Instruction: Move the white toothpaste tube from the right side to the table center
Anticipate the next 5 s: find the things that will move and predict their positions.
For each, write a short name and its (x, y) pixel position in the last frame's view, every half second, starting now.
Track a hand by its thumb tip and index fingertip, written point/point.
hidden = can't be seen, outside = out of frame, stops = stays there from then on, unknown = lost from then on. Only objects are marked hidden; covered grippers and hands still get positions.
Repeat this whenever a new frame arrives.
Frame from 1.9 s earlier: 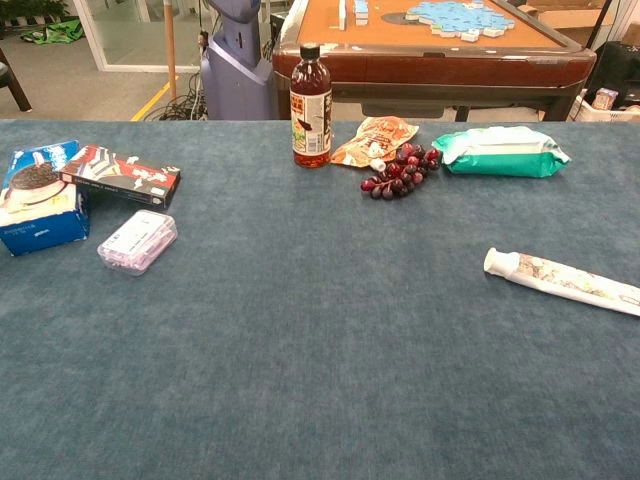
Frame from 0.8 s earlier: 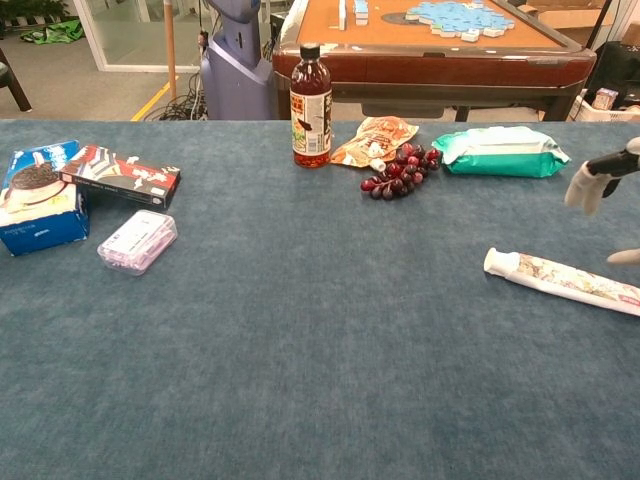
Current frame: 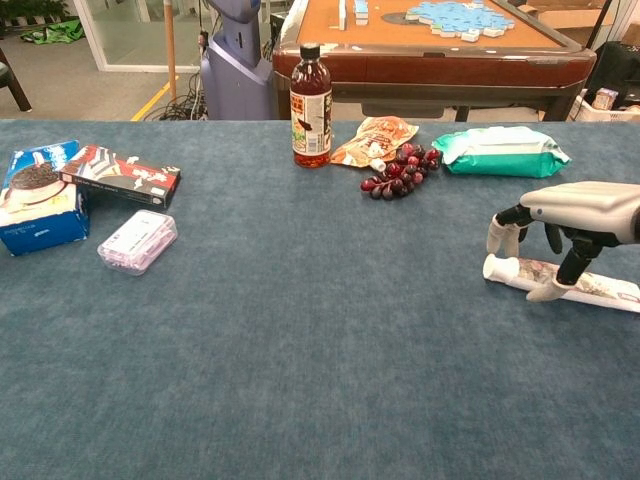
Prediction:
white floral toothpaste tube: (565, 282) (567, 287) (567, 288) (571, 289) (569, 290) (551, 268) (509, 219) (447, 204) (412, 201) (396, 199) (390, 199)
left hand: outside outside outside outside outside outside (75, 227)/(148, 179) (156, 250)/(242, 203) (195, 257)/(279, 213) (214, 260)/(298, 218) (218, 264)/(301, 222)
right hand: (527, 297)/(492, 252) (548, 299)/(511, 252) (554, 307)/(526, 270) (560, 306)/(537, 271) (552, 305)/(531, 272) (526, 281)/(506, 251) (482, 237)/(454, 210) (421, 225)/(391, 205) (387, 222)/(358, 201) (372, 220)/(344, 199) (365, 221)/(339, 200)

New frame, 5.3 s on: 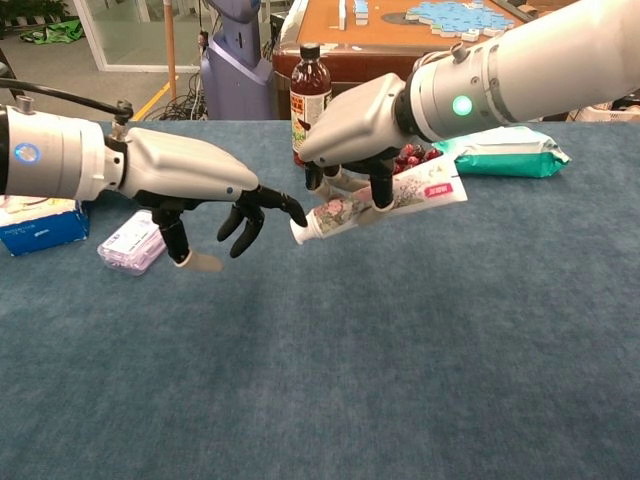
white floral toothpaste tube: (382, 200) (388, 197) (386, 198) (384, 194) (384, 189) (382, 184) (379, 182) (373, 179) (367, 173) (384, 169) (391, 192)
left hand: (221, 267)/(305, 225) (217, 270)/(301, 224) (218, 269)/(300, 226) (216, 275)/(298, 232) (218, 275)/(301, 232) (220, 276)/(303, 232) (219, 279)/(296, 241) (219, 281)/(289, 248) (215, 279)/(286, 245) (185, 274)/(267, 231) (128, 251)/(215, 202)
right hand: (357, 222)/(331, 202) (361, 219)/(336, 197) (358, 223)/(335, 201) (353, 221)/(335, 201) (349, 217)/(335, 197) (343, 216)/(332, 196) (337, 214)/(326, 195) (329, 210)/(319, 190) (321, 201)/(314, 179) (338, 189)/(335, 166) (368, 201)/(381, 176)

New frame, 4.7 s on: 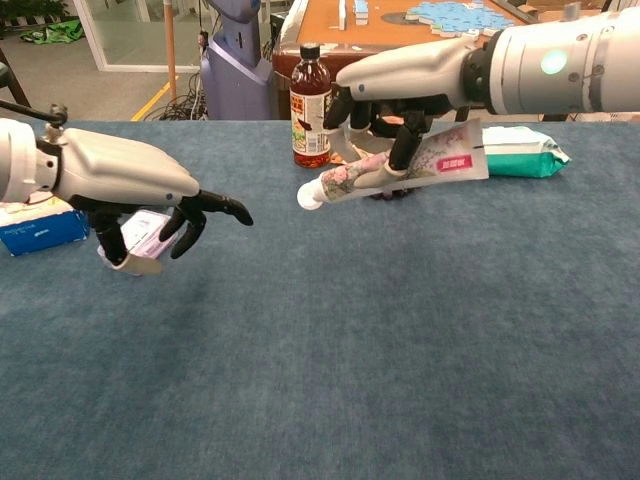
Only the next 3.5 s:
white floral toothpaste tube: (401, 167) (385, 209) (358, 205) (337, 207) (291, 222) (280, 239) (279, 250) (279, 250)
left hand: (162, 270)/(251, 224) (106, 238)/(191, 187) (90, 228)/(176, 175) (82, 224)/(167, 171) (74, 218)/(155, 161) outside outside outside
right hand: (355, 184)/(353, 161) (377, 212)/(400, 186) (355, 209)/(377, 189) (334, 209)/(348, 188) (359, 204)/(340, 174) (515, 165)/(490, 124) (627, 136)/(603, 88) outside

